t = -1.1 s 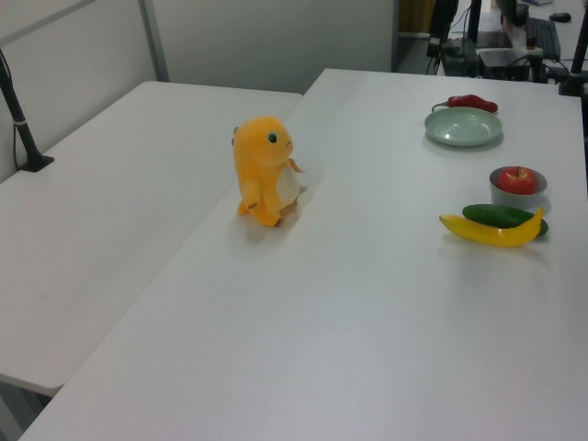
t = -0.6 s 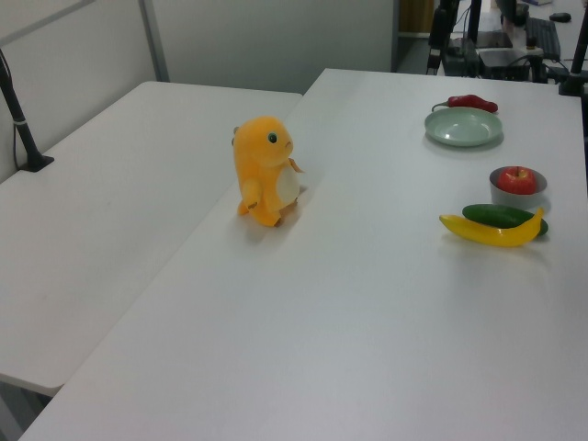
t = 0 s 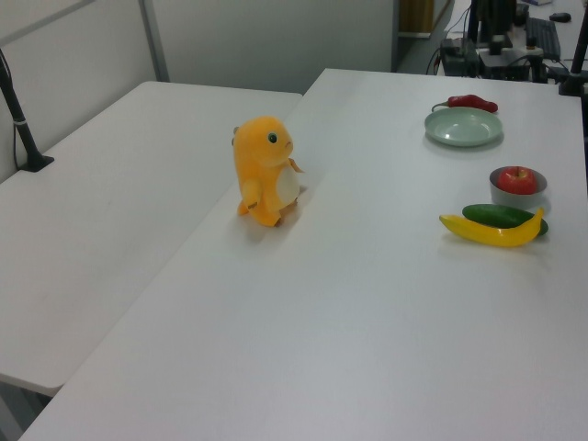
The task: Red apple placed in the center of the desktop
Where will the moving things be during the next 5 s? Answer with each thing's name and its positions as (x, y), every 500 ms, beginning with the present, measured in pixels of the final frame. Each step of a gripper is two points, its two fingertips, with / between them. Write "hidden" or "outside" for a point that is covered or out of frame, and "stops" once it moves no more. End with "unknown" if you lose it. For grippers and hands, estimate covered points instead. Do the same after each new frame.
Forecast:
red apple: (517, 183) (517, 183) (517, 183) (517, 183) (515, 183) (514, 182) (506, 151) (476, 104) (428, 113) (396, 152) (384, 180)
gripper: (488, 43)/(498, 55) (521, 106)/(543, 116) (519, 146)/(541, 161) (510, 168)/(533, 186) (509, 173)/(532, 192) (511, 177)/(529, 191) (509, 147)/(527, 161) (479, 83)/(491, 94) (429, 112)/(430, 124) (397, 154)/(394, 168) (391, 175)/(388, 189)

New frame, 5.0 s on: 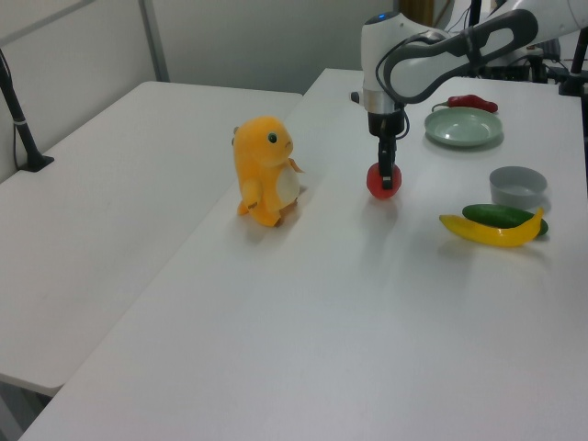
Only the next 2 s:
gripper: (391, 175)/(388, 189) (391, 178)/(388, 192) (389, 166)/(385, 184) (422, 66)/(409, 81) (470, 46)/(458, 60)

